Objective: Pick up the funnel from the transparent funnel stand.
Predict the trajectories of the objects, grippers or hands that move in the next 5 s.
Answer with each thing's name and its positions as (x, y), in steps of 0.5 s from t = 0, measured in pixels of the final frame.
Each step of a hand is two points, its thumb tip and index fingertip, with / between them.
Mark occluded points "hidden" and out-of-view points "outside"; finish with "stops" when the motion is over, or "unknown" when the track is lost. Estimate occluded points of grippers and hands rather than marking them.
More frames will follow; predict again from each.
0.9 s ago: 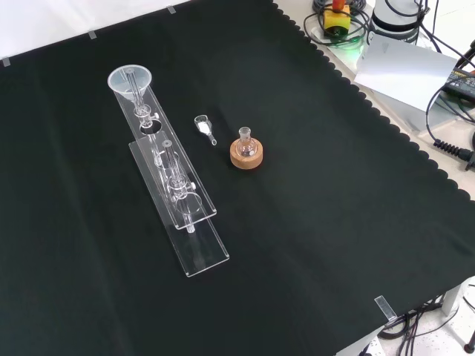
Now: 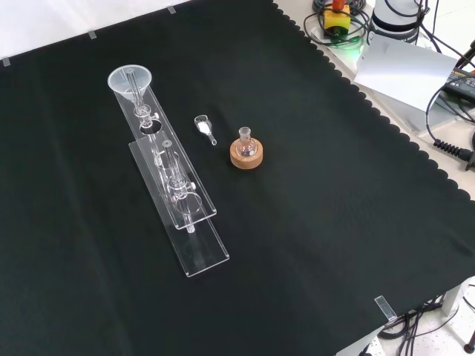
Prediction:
white robot hand: outside outside outside outside outside outside (143, 56)/(85, 49) (147, 62)/(86, 57) (154, 71)/(88, 70) (161, 80)/(91, 82) (165, 84)/(95, 89)

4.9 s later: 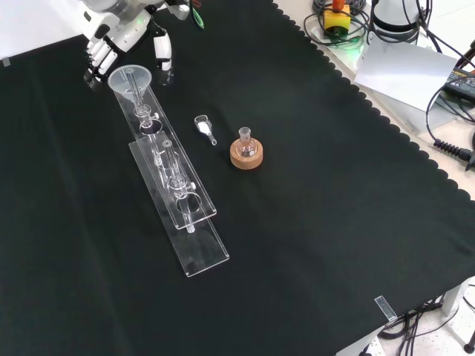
translucent plastic funnel: (131, 86) (131, 86) (131, 86) (131, 86) (131, 86) (130, 87) (130, 85) (129, 79) (130, 66) (135, 49) (141, 40)
white robot hand: (165, 84)/(95, 89) (165, 83)/(96, 90) (163, 85)/(94, 93) (164, 86)/(98, 95) (162, 85)/(102, 96) (160, 85)/(102, 94) (159, 84)/(101, 92) (158, 80)/(100, 87) (159, 67)/(99, 73) (165, 50)/(104, 55) (171, 41)/(110, 45)

